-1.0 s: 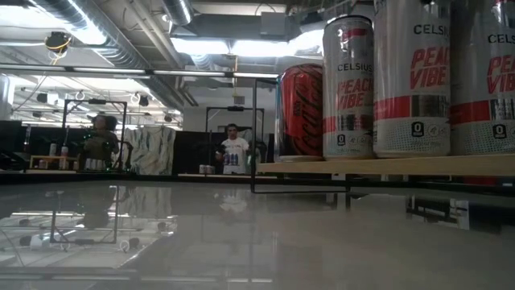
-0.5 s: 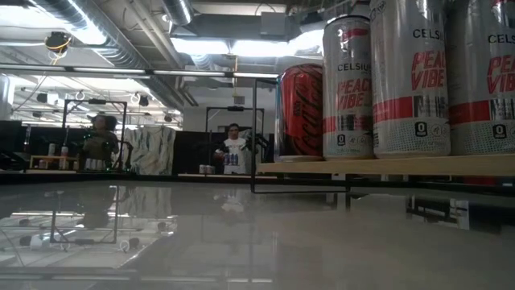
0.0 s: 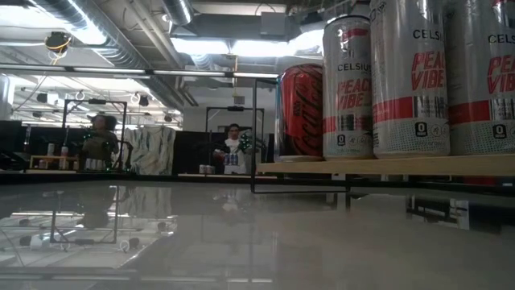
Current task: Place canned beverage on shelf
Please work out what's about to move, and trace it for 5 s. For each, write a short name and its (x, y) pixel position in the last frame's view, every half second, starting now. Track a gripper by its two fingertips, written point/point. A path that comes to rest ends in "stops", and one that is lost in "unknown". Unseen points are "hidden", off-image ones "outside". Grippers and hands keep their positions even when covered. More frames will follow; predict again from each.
robot's left gripper: outside outside outside (129, 3)/outside (141, 43)/(138, 36) (131, 45)/(129, 42) (133, 54)/(131, 51) (132, 68)/(131, 67) stops
robot's right gripper: outside outside outside outside (428, 5)/(428, 5) (428, 28)/(428, 28) (428, 28)/(428, 29) (425, 32)/(425, 32) (410, 85)/(410, 86) (410, 78)/(410, 79) (410, 79)/(410, 79)

